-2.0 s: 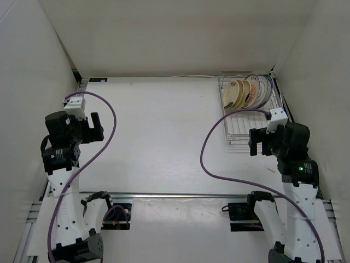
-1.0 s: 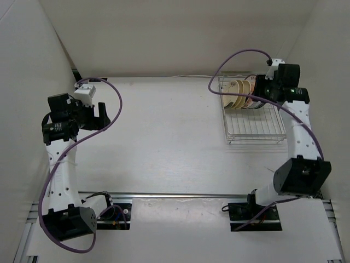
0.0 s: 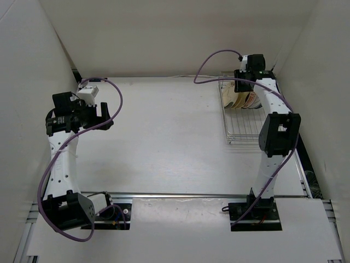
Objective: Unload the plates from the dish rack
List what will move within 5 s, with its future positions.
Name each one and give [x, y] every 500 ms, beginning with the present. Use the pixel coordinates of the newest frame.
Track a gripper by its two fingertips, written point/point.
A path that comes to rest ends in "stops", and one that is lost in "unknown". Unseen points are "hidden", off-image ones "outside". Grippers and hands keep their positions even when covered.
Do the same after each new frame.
cream plate with black patch and floral sprig: [230, 94] [230, 94] [230, 94] [233, 80] [202, 104] [175, 121] [159, 127] [148, 125] [133, 111] [119, 97] [122, 101]
robot's left gripper: [96, 120]/[113, 122] [97, 121]/[113, 123] [97, 122]/[114, 123] [98, 121]/[115, 123] [116, 122]/[127, 124] [135, 130]/[141, 128] [139, 129]/[144, 126] [147, 131]/[148, 130] [137, 125]/[138, 124] [116, 102]/[116, 101] [121, 108]/[121, 107]
robot's right gripper: [236, 91]/[242, 90] [237, 90]/[240, 89] [237, 89]/[237, 89] [246, 75]/[247, 75] [215, 98]/[215, 98] [188, 116]/[188, 116] [167, 121]/[167, 121] [162, 121]/[163, 120] [185, 124]/[196, 120] [251, 123]/[266, 123] [259, 137]/[276, 137]

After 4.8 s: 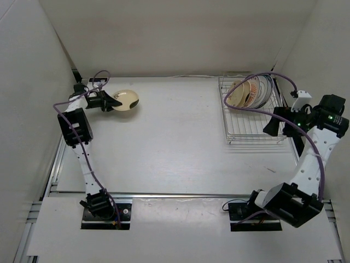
cream plate with black patch and floral sprig: [125, 100] [118, 103] [115, 104] stops
cream plate with small rim motifs: [236, 94] [236, 94] [236, 94] [236, 94] [236, 94] [236, 94] [236, 94] [236, 94] [237, 88] [235, 84] [211, 106]
robot's left gripper: [121, 105]/[121, 104] [116, 108]/[116, 107] [110, 110]/[113, 102] [94, 114]/[103, 106] [103, 114]/[115, 108] [119, 105]/[133, 104] [124, 111]/[136, 112] [125, 114]/[137, 115] [125, 116]/[137, 116] [124, 118]/[137, 119] [135, 122]/[144, 124]
robot's right gripper: [264, 130]/[282, 130] [256, 139]/[272, 140] [255, 139]/[270, 141] [253, 138]/[268, 140] [250, 122]/[267, 123] [252, 92]/[263, 91] [239, 92]/[248, 91] [240, 92]/[245, 91] [242, 89]/[243, 89] [255, 73]/[255, 73] [219, 100]/[219, 100]

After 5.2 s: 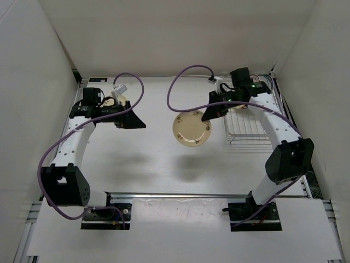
cream plate with black patch and floral sprig: [114, 105] [114, 105] [114, 105] [114, 105] [114, 105] [114, 105] [114, 105] [114, 105] [113, 106] [109, 109] [106, 110]
cream plate with small rim motifs: [192, 128] [170, 131] [161, 129] [155, 129] [153, 125] [139, 102] [121, 100] [114, 101] [113, 104] [109, 107] [106, 109]
robot's left gripper: [139, 124]/[146, 125] [141, 127]/[147, 126] [144, 129]/[147, 127] [144, 128]/[144, 128] [143, 125]/[143, 125] [128, 104]/[128, 103] [112, 104]/[112, 103] [106, 105]/[106, 105] [101, 108]/[105, 104] [97, 115]/[107, 107] [95, 117]/[105, 109]
robot's right gripper: [202, 119]/[202, 119] [178, 122]/[178, 122] [168, 121]/[168, 121] [163, 121]/[163, 121] [178, 126]/[185, 124] [224, 122]/[235, 120] [244, 134]/[255, 134] [241, 138]/[251, 139] [239, 140]/[249, 141] stops

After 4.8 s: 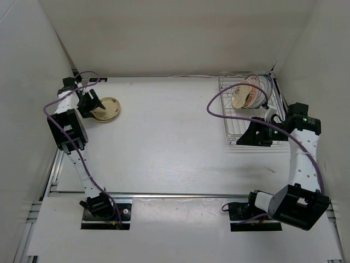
cream plate with black patch and floral sprig: [242, 94] [242, 94] [242, 94] [242, 94] [241, 94] [241, 94] [242, 80] [219, 85] [176, 119] [163, 125] [161, 122]
robot's left gripper: [95, 116]/[105, 108] [95, 120]/[105, 112] [100, 116]/[112, 110] [118, 110]/[129, 108] [122, 113]/[132, 112] [123, 115]/[133, 114] [124, 115]/[134, 114] [132, 119]/[139, 115] [142, 120]/[145, 115] [145, 121]/[147, 117] [150, 123]/[150, 122]
robot's right gripper: [237, 142]/[247, 143] [237, 141]/[248, 142] [244, 113]/[257, 115] [249, 92]/[260, 93] [244, 92]/[253, 92] [249, 90]/[249, 90] [257, 78]/[257, 78] [224, 77]/[224, 76] [183, 116]/[183, 116] [169, 117]/[169, 117] [166, 118]/[168, 118]

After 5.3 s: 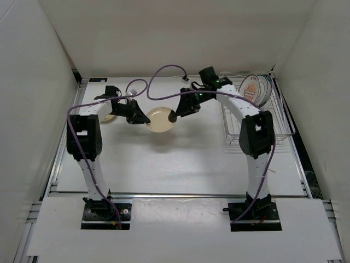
cream plate with black patch and floral sprig: [161, 119] [131, 104] [111, 102] [106, 107] [104, 109] [102, 111] stops
robot's left gripper: [150, 122]/[150, 121] [126, 109]/[126, 109] [101, 109]/[101, 109] [99, 115]/[100, 114] [96, 118]/[96, 115] [94, 120]/[96, 109] [90, 123]/[93, 111] [88, 129]/[92, 117] [113, 122]/[122, 114] [130, 116]/[140, 113] [134, 117]/[144, 114]
robot's right gripper: [175, 115]/[181, 116] [194, 116]/[200, 116] [195, 118]/[202, 118] [196, 118]/[202, 117] [196, 118]/[203, 117] [196, 118]/[203, 117] [197, 118]/[203, 118] [204, 116]/[214, 114] [246, 96]/[259, 95] [256, 86]/[266, 86] [259, 84]/[259, 84]

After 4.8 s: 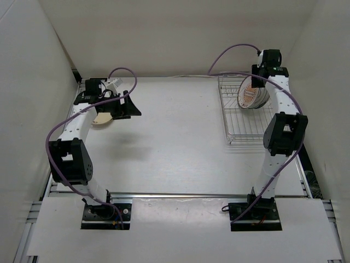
white plate with orange sunburst: [249, 91] [249, 91] [258, 72] [207, 108] [176, 128] [170, 125] [167, 125] [167, 114] [166, 109] [163, 112] [163, 112]
robot's left gripper: [131, 117]/[141, 113] [135, 116]/[145, 113] [135, 116]/[145, 113] [144, 119]/[151, 116] [149, 123]/[154, 120] [152, 125]/[154, 123] [153, 125]/[153, 125] [154, 113]/[154, 113] [150, 113]/[150, 113] [145, 112]/[153, 106] [135, 111]/[147, 108]
robot's right gripper: [256, 86]/[264, 85] [260, 84]/[260, 84] [272, 67]/[272, 67] [223, 96]/[223, 96] [186, 115]/[186, 115] [180, 113]/[180, 113] [176, 113]/[181, 113] [201, 118]/[212, 112] [239, 130]/[253, 127] [246, 129]/[263, 127] [261, 100]/[271, 99]

